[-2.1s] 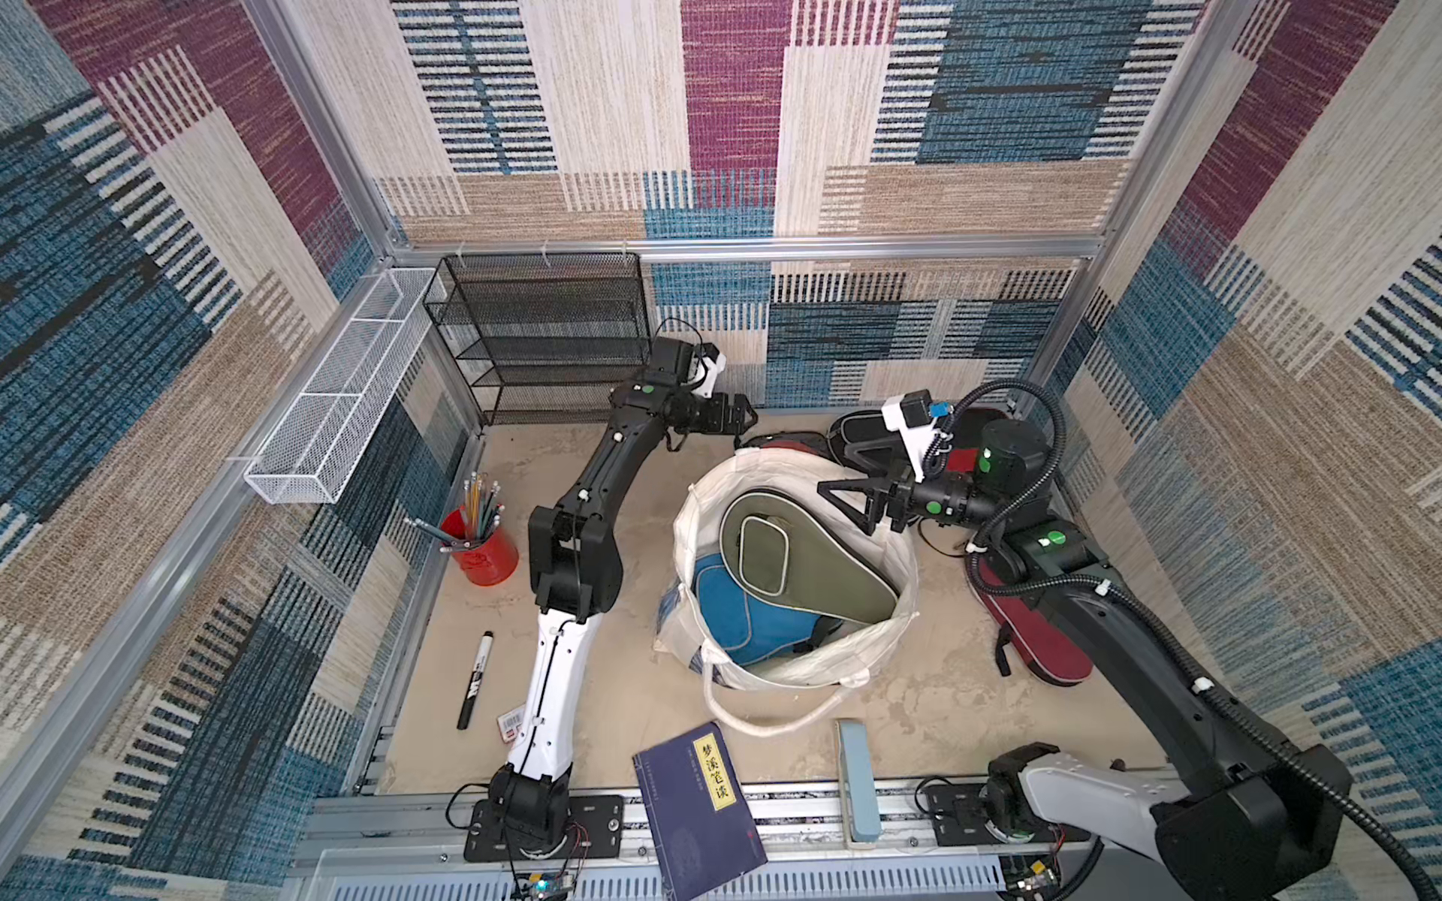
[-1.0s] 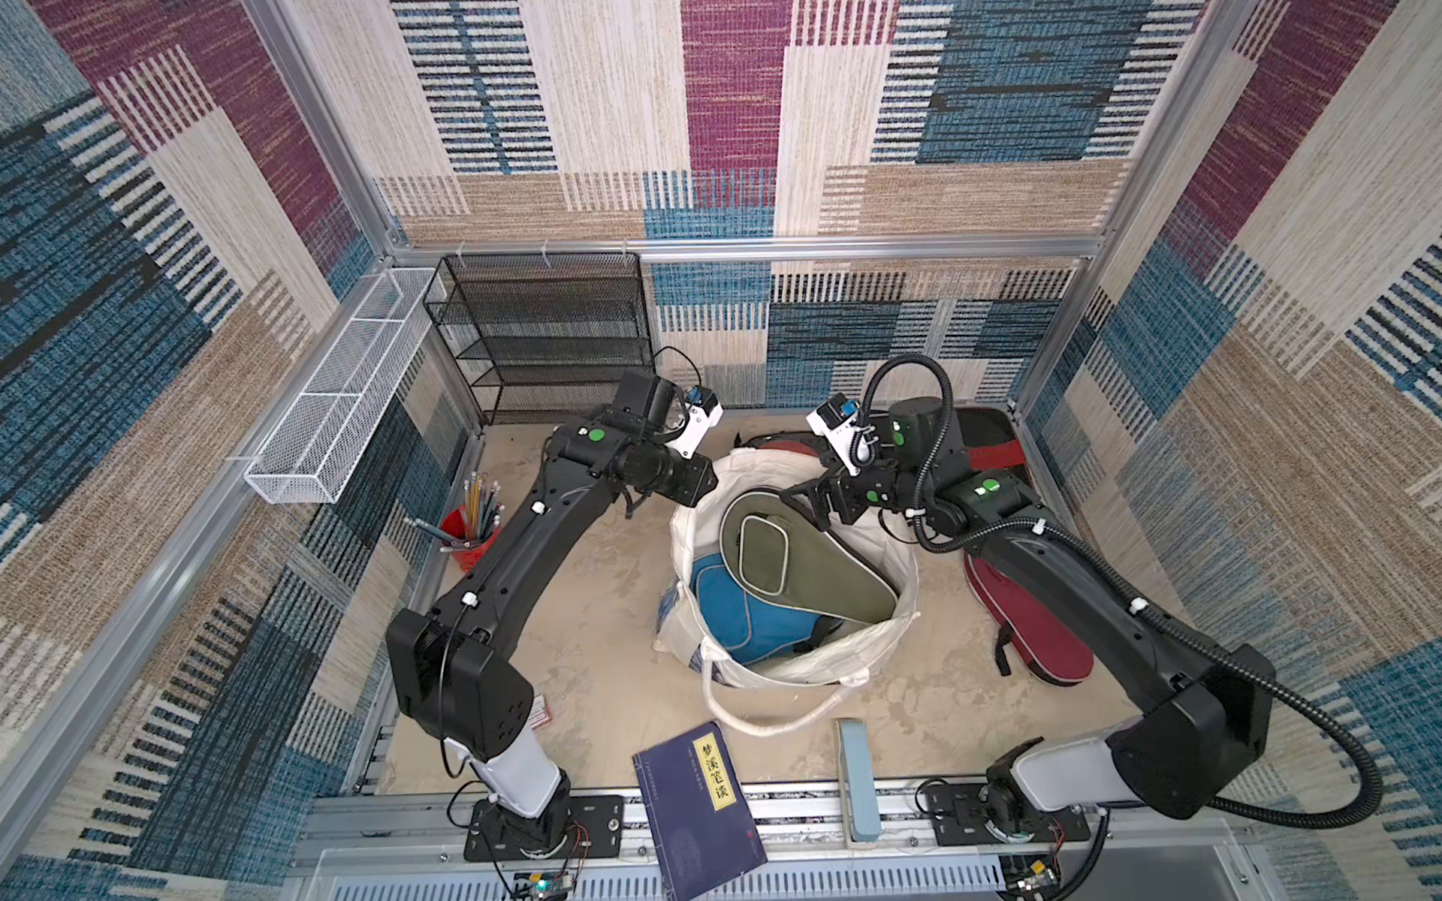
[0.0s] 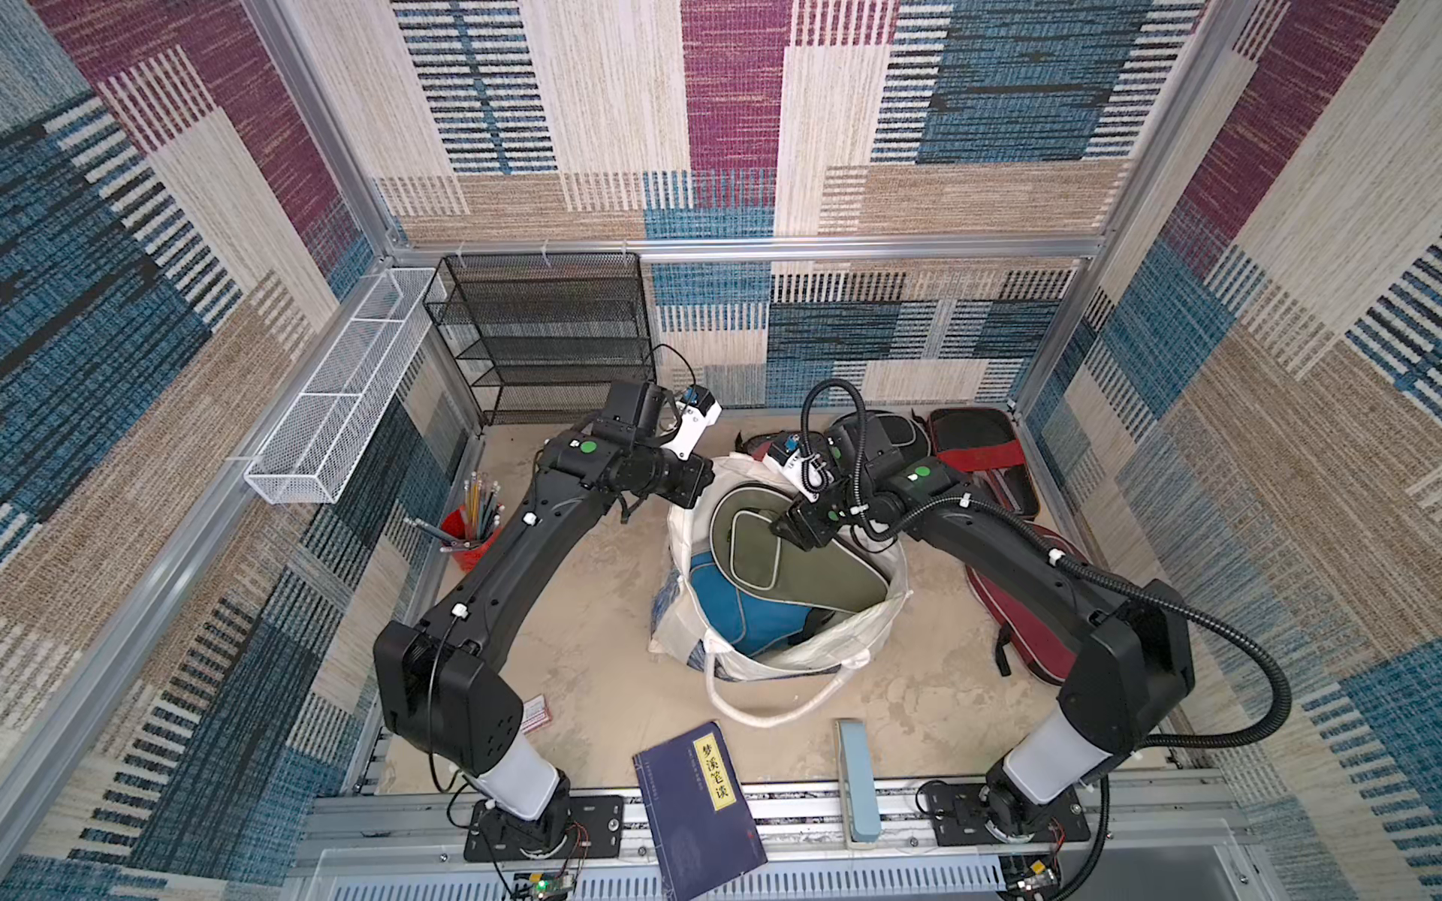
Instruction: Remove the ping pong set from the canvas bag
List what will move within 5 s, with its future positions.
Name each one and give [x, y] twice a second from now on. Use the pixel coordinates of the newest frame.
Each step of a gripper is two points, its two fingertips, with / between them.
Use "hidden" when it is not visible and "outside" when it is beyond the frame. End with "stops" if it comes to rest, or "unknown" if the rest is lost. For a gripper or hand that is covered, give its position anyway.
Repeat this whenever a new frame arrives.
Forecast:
olive green paddle case: [789, 552] [790, 548] [793, 531] [795, 510] [795, 485] [782, 443] [777, 420] [738, 374] [633, 410] [620, 466] [634, 485]
robot's left gripper: [709, 477]/[711, 478] [712, 475]/[714, 476] [712, 477]/[713, 478] [713, 480]/[715, 481] [661, 427]/[703, 444] [674, 435]/[718, 446] [715, 412]/[733, 416] [664, 333]/[667, 335] [578, 390]/[584, 390] [585, 458]/[589, 457] [598, 479]/[601, 477]
robot's right gripper: [771, 530]/[795, 504] [772, 526]/[805, 487] [773, 537]/[810, 500] [781, 528]/[782, 527] [802, 459]/[806, 455] [809, 398]/[811, 395] [803, 411]/[803, 409] [807, 403]/[821, 376] [805, 448]/[831, 423] stops

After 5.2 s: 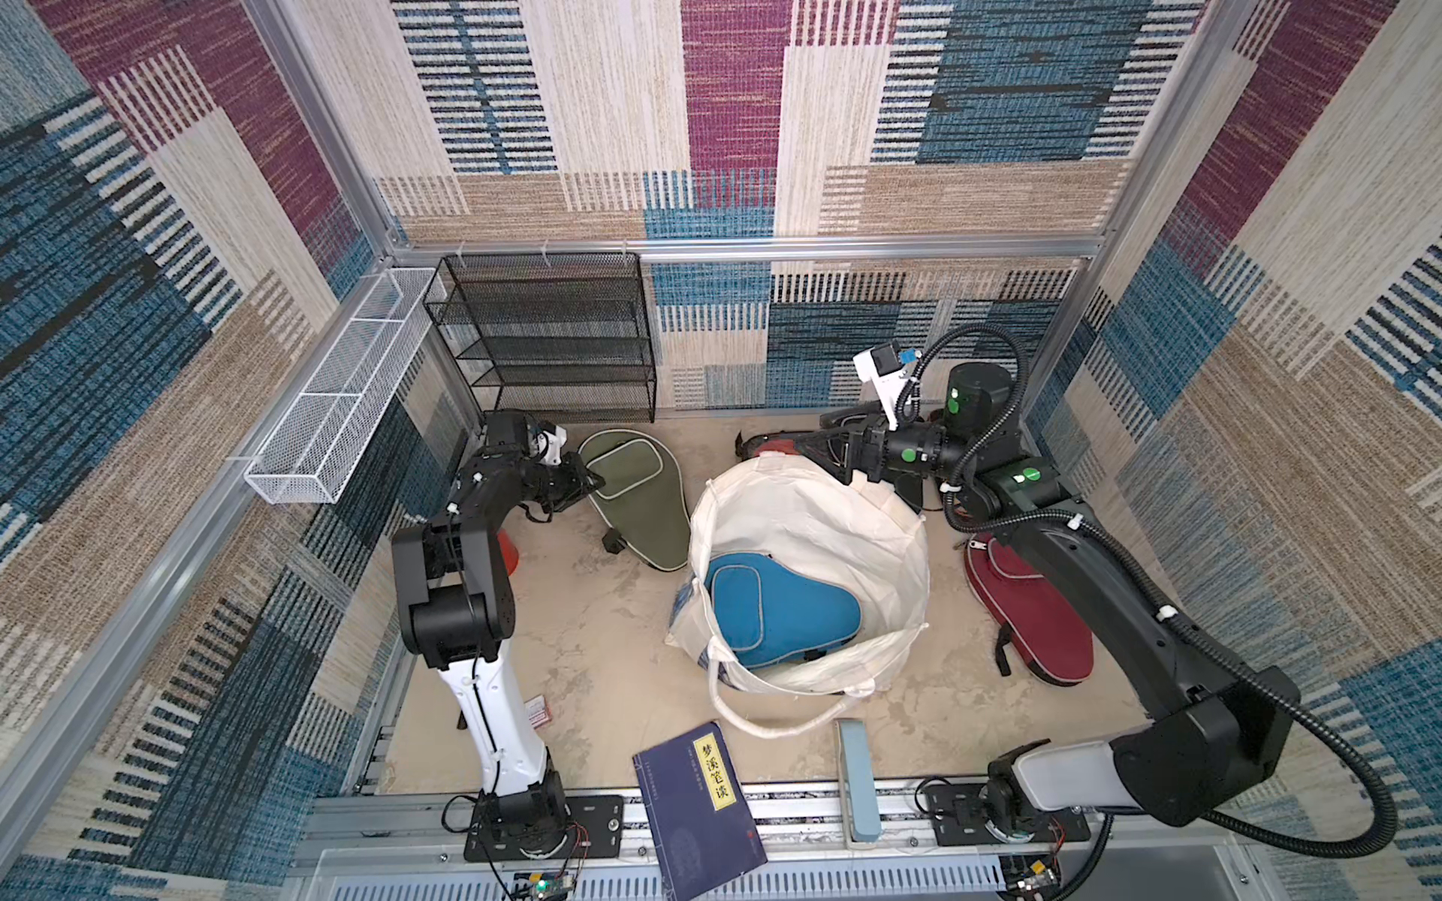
olive green paddle case: [640, 493] [651, 493] [651, 478] [667, 484] stops
robot's left gripper: [601, 485]/[605, 482] [614, 487]/[618, 484] [616, 473]/[619, 470] [634, 486]/[636, 483] [646, 471]/[648, 468] [636, 481]/[658, 457] [606, 475]/[644, 453] [646, 425]/[696, 432] [711, 487]/[742, 496] [728, 495]/[730, 496] [732, 510]/[735, 511]
robot's right gripper: [794, 442]/[820, 421] [789, 436]/[815, 419] [789, 436]/[814, 418] [789, 443]/[815, 425] [792, 445]/[817, 426] [794, 447]/[819, 427] [798, 449]/[823, 427] [781, 481]/[811, 452] [780, 540]/[816, 505] [767, 581]/[805, 545] [775, 593]/[817, 558]

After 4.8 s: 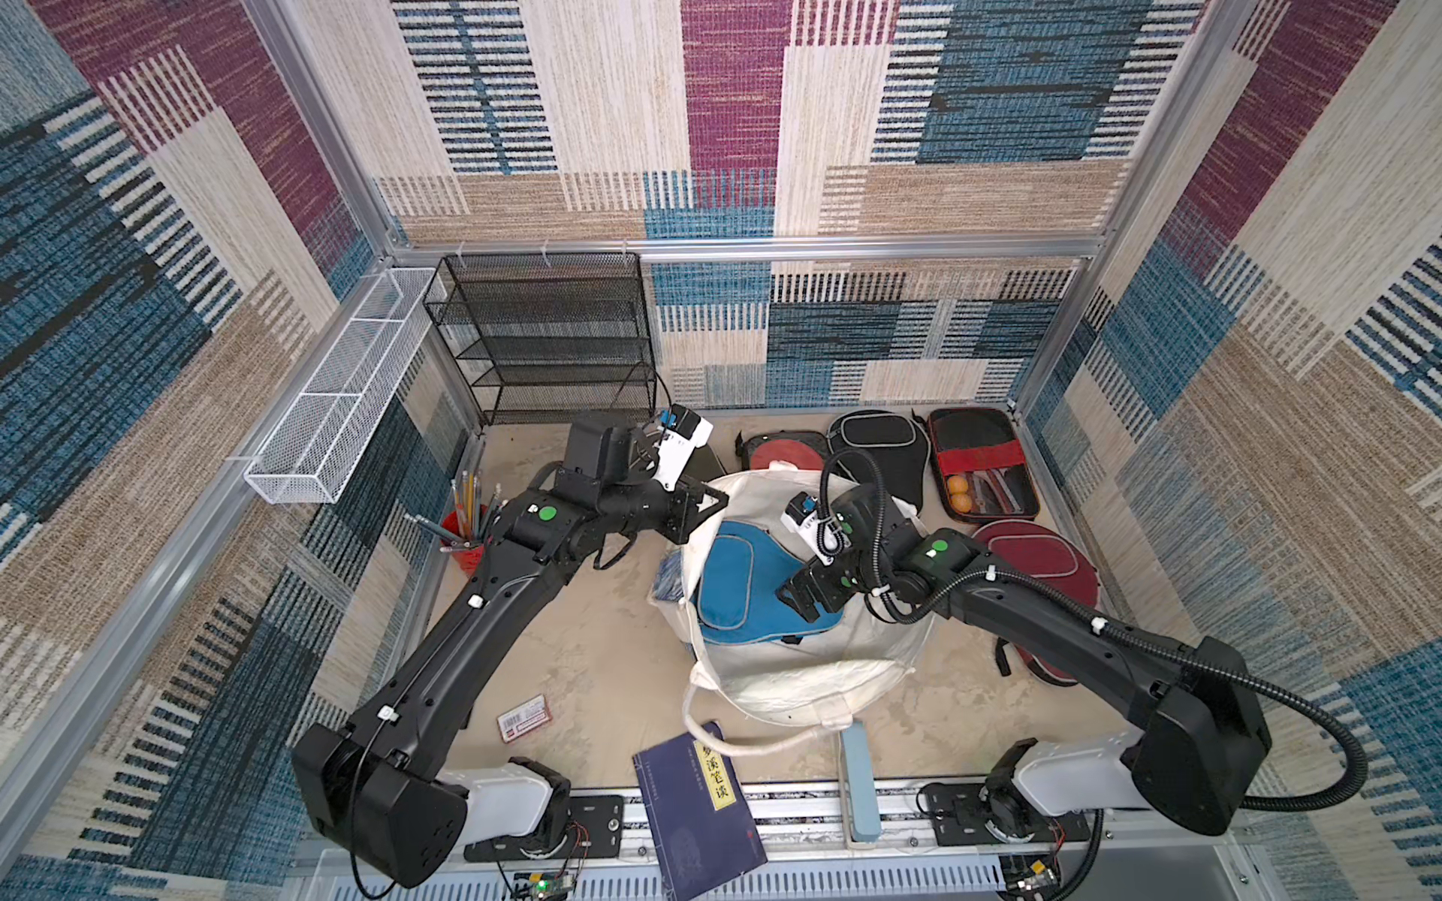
blue paddle case: [762, 586] [784, 610] [784, 615] [789, 617] [795, 597] [800, 563] [809, 523] [800, 491] [768, 489] stops
cream canvas tote bag: [800, 599] [813, 597] [806, 586] [811, 581] [809, 574] [807, 570] [804, 565] stops
robot's left gripper: [725, 499]/[727, 500] [742, 518]/[744, 519] [755, 522]/[757, 524] [749, 511]/[751, 512] [737, 514]/[739, 515] [738, 515]/[740, 516] [714, 494]/[733, 504] [698, 458]/[733, 486] [729, 476]/[732, 481] [721, 463]/[722, 470] [719, 466]/[720, 475]
robot's right gripper: [779, 594]/[820, 558] [769, 587]/[808, 553] [768, 609]/[797, 582] [787, 600]/[788, 598] [797, 569]/[799, 567] [815, 537]/[817, 534] [835, 500]/[837, 497] [831, 472]/[834, 469] [811, 465]/[814, 461] [784, 471]/[811, 416] [781, 483]/[782, 479]

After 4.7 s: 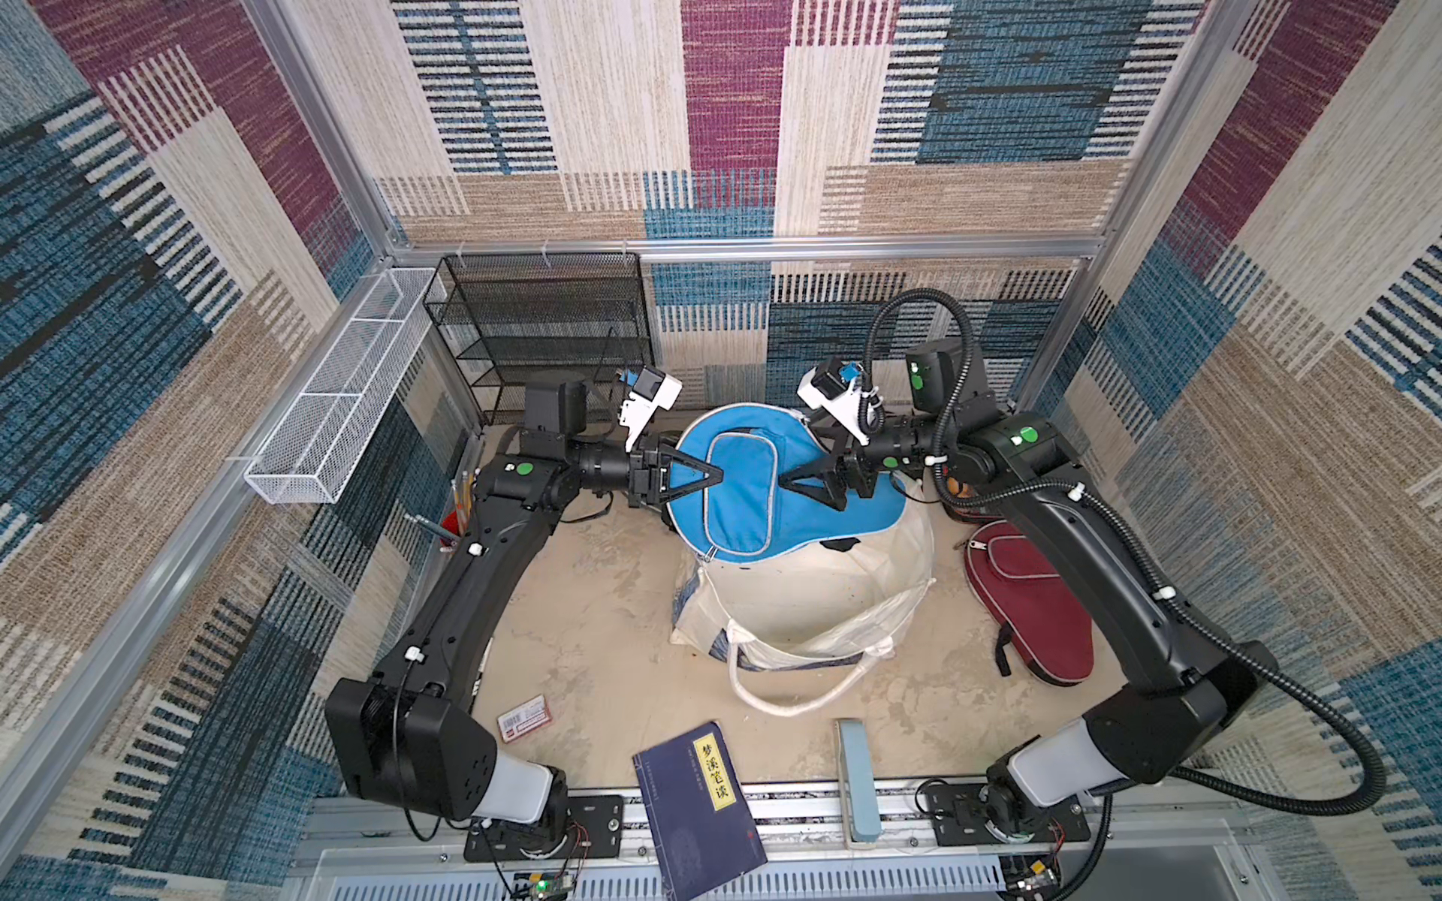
blue paddle case: [771, 482] [771, 475] [780, 419] [767, 406] [736, 428] [668, 472] [599, 516] [606, 555] [615, 574] [614, 591] [613, 597]
robot's left gripper: [720, 468]/[721, 475] [712, 446]/[717, 464] [662, 441]/[689, 457] [694, 395]/[706, 408] [697, 369]/[699, 374] [565, 365]/[575, 367] [549, 464]/[561, 462] [586, 507]/[597, 505] [599, 527]/[610, 525] [605, 546]/[615, 543] [589, 539]/[609, 536]
robot's right gripper: [779, 481]/[798, 431] [787, 474]/[789, 464] [802, 408]/[808, 400] [787, 415]/[789, 410] [786, 413]/[789, 397] [798, 435]/[822, 406] [803, 462]/[828, 436] [799, 467]/[823, 443] stops

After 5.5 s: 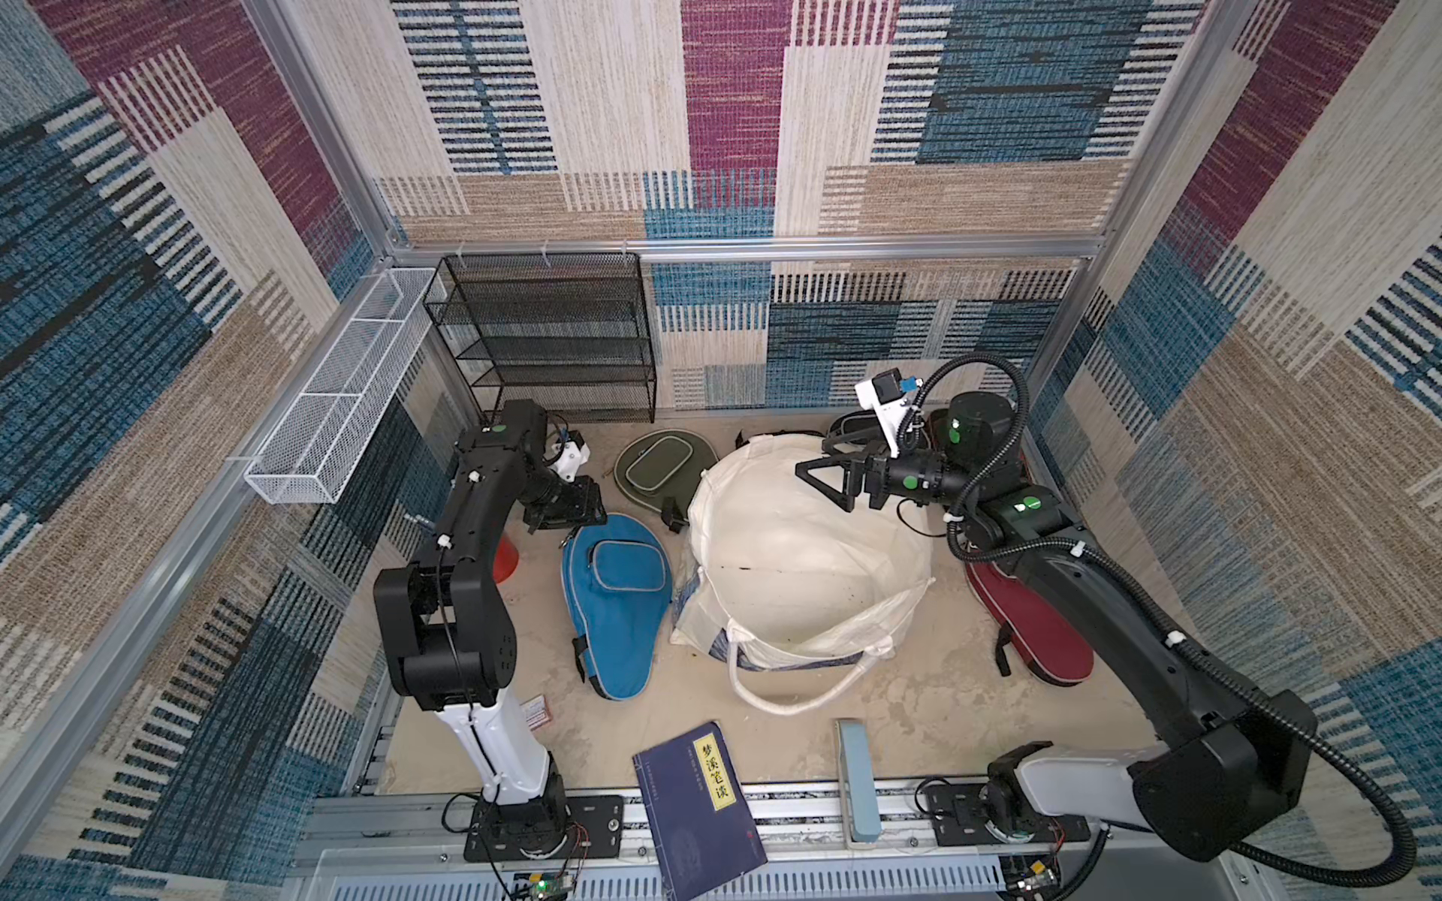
cream canvas tote bag: [804, 556] [804, 556] [804, 556] [811, 570] [816, 572] [822, 575] [824, 587] [822, 610] [822, 622] [824, 608] [825, 582]
robot's left gripper: [579, 523]/[606, 521] [590, 480]/[620, 481] [687, 490]/[717, 502] [728, 511]/[730, 512] [730, 533]/[731, 534] [742, 510]/[743, 511] [693, 487]/[739, 500] [706, 508]/[746, 523] [732, 516]/[760, 527] [724, 486]/[758, 503] [698, 538]/[738, 559]
robot's right gripper: [798, 467]/[823, 445] [803, 467]/[829, 443] [811, 486]/[847, 466] [819, 494]/[860, 473] [823, 503]/[862, 478] [832, 454]/[871, 423] [944, 384]/[997, 379] [948, 431]/[996, 430] [906, 529]/[947, 503] [913, 532]/[931, 526] [903, 504]/[909, 503]

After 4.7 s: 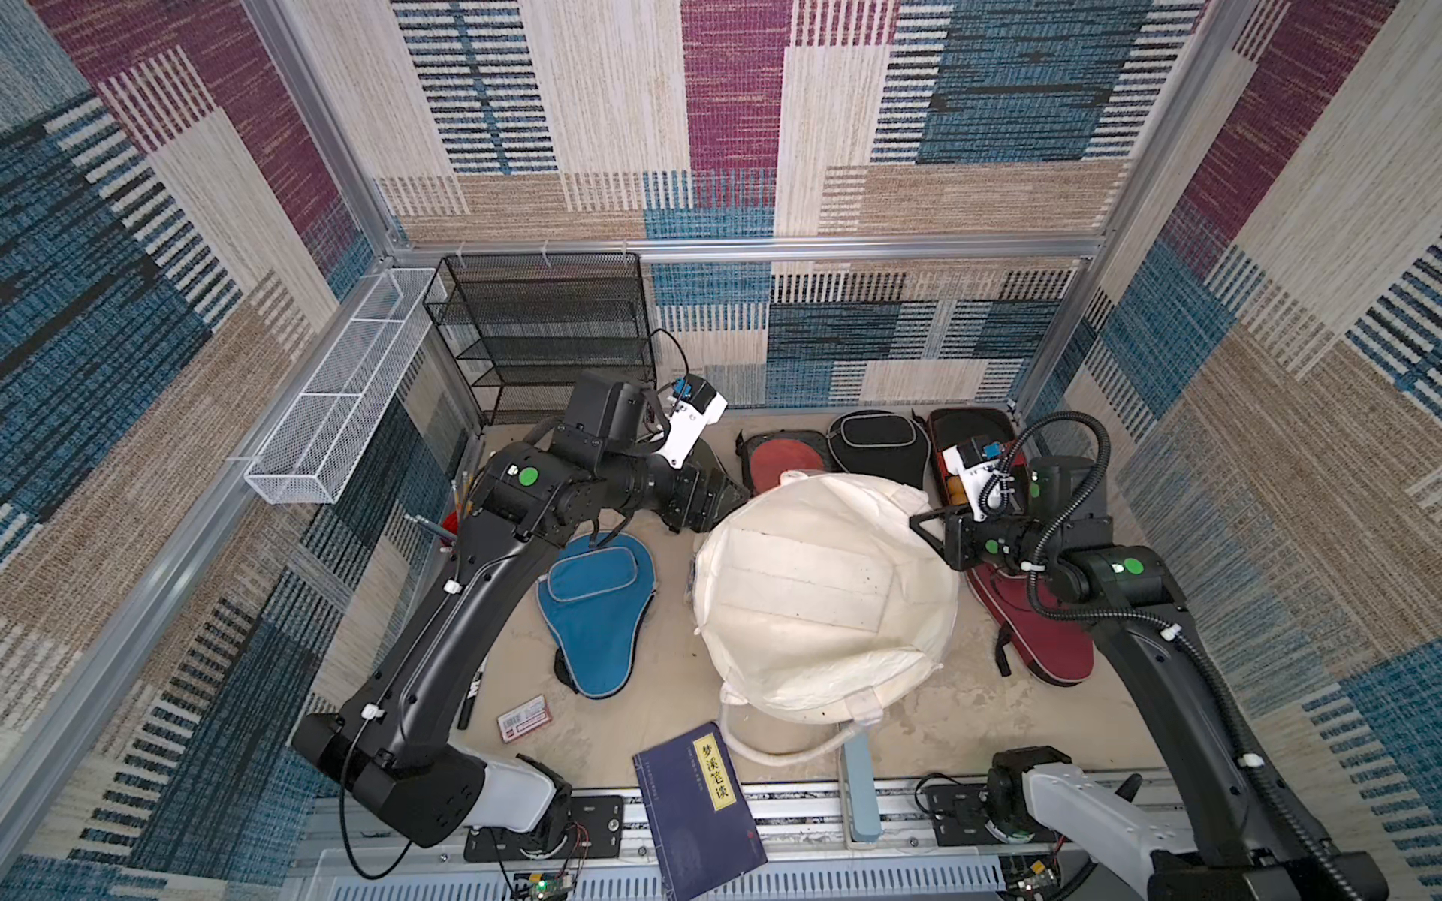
cream canvas tote bag: [825, 599] [825, 570] stops
robot's left gripper: [707, 476]/[747, 498] [708, 555]/[724, 562] [733, 578]/[735, 579] [728, 584]/[744, 591] [633, 475]/[686, 495] [561, 531]/[622, 533] [560, 530]/[619, 531] [561, 516]/[619, 517] [554, 517]/[614, 516] [549, 529]/[606, 528] [531, 546]/[587, 540]
robot's right gripper: [910, 521]/[921, 518] [902, 498]/[904, 497] [904, 469]/[906, 468] [891, 482]/[928, 476] [961, 389]/[1022, 382] [1005, 485]/[1065, 500] [953, 524]/[1010, 531] [930, 525]/[988, 526] stops

